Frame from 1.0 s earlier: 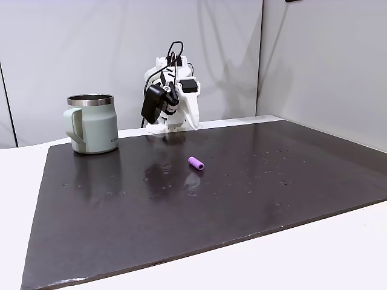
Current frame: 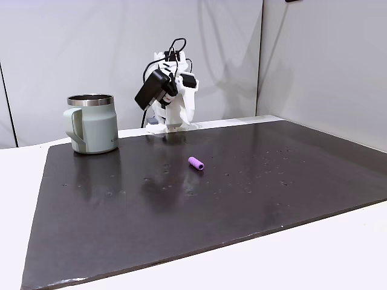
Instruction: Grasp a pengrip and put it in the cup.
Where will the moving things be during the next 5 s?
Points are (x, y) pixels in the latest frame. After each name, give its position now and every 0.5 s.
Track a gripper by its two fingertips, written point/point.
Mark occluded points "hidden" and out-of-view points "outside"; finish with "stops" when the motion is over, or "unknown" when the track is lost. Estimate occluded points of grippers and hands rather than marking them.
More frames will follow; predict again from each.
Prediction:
purple pen grip: (196, 163) (196, 163) (196, 163) (196, 163) (196, 163) (196, 163) (192, 164) (187, 163) (181, 126) (146, 88) (113, 77)
white robot gripper: (188, 125)/(190, 123) (181, 106)/(184, 104) (175, 110)/(190, 107) (175, 124)/(196, 121) (179, 141)/(200, 139) (181, 158)/(202, 156) (184, 168)/(199, 167) (184, 169)/(191, 167) (179, 132)/(184, 131) (143, 93)/(148, 92) (110, 80)/(115, 80)

